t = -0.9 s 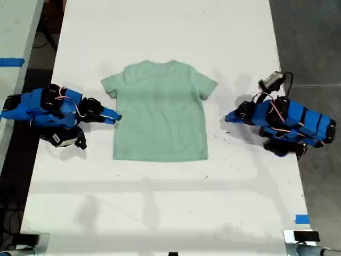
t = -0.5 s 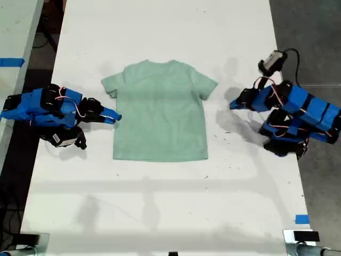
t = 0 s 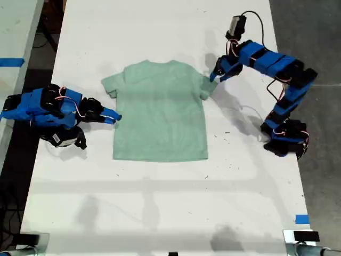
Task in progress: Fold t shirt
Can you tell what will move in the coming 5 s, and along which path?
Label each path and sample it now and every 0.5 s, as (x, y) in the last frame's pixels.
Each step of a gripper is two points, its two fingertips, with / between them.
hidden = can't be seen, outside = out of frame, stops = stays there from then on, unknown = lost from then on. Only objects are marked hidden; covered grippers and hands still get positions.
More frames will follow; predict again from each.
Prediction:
robot's right gripper: (220, 75)/(226, 76) (223, 76)/(224, 77) (182, 78)/(183, 78) (167, 91)/(174, 88) (218, 77)/(219, 77) (223, 124)/(223, 124) stops

